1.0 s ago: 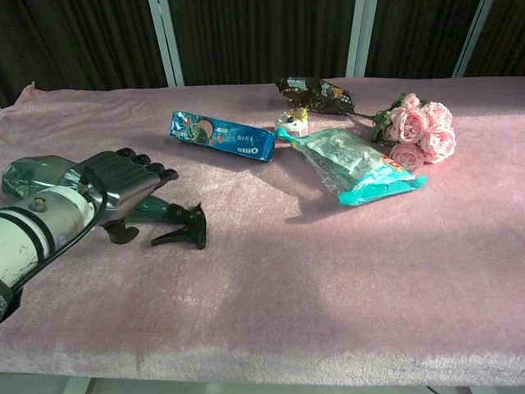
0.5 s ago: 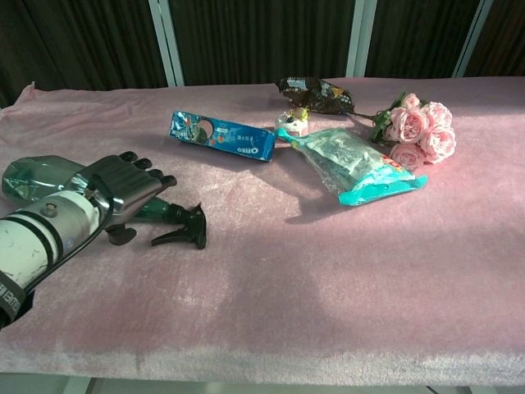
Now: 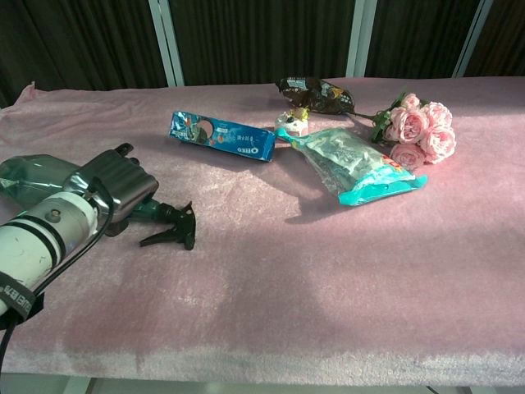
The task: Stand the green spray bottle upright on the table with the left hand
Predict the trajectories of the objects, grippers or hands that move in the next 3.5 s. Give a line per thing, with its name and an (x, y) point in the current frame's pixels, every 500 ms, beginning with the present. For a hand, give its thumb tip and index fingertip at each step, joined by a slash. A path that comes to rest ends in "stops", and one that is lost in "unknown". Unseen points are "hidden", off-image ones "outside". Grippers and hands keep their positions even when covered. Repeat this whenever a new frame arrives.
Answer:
green spray bottle: (88, 196) (103, 167) (95, 105) (89, 120) (98, 132) (104, 136) stops
left robot hand: (126, 223)/(151, 195) (134, 175)/(147, 143) (78, 56)/(56, 20) (66, 82)/(44, 51) (84, 104)/(62, 76) (88, 112)/(65, 78) (58, 132)/(43, 98) (15, 159)/(0, 123)

